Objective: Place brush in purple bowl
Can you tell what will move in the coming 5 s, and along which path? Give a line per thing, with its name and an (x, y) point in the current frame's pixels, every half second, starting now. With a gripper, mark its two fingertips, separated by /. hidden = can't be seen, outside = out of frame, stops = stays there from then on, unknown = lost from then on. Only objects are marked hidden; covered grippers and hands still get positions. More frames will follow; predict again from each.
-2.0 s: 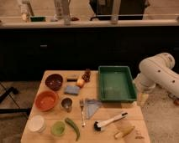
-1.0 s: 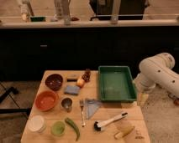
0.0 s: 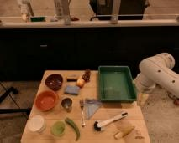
robot's right gripper: (139, 104)/(134, 84) (137, 107)/(131, 86) (133, 110)/(125, 89) (133, 110)/(125, 89) (129, 116)/(119, 95) (123, 121)/(112, 100) (120, 122)/(109, 103) (118, 120)/(111, 108) (120, 121)/(113, 109) (120, 123)/(113, 111) (118, 124)/(111, 112)

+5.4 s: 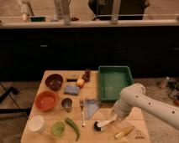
white dish brush with black bristles: (110, 121) (110, 121) (110, 121) (110, 120) (109, 116) (101, 109) (102, 109) (101, 109) (88, 105) (77, 101) (71, 96)
robot's right gripper: (117, 125)/(110, 113) (116, 125)/(109, 113) (114, 123)/(110, 117) (114, 122)/(111, 117) (115, 119)/(112, 113) (106, 110)/(103, 104) (107, 110)/(104, 105) (106, 110)/(103, 104) (93, 107)/(91, 102) (80, 102)/(77, 97) (71, 96)/(69, 91)

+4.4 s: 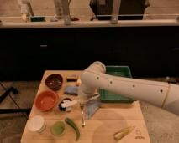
white dish brush with black bristles: (78, 102) (72, 97) (68, 93) (66, 93) (58, 90) (52, 86) (51, 82) (53, 80) (53, 79) stops
robot's right gripper: (82, 104)/(79, 99) (73, 96)/(71, 91) (71, 95)/(69, 90) (71, 95)/(69, 90) (61, 93)/(60, 88) (54, 88)/(53, 83) (52, 84)/(52, 80) (54, 83)/(54, 79) (55, 82)/(55, 78) (55, 81)/(54, 77) (55, 85)/(54, 73)

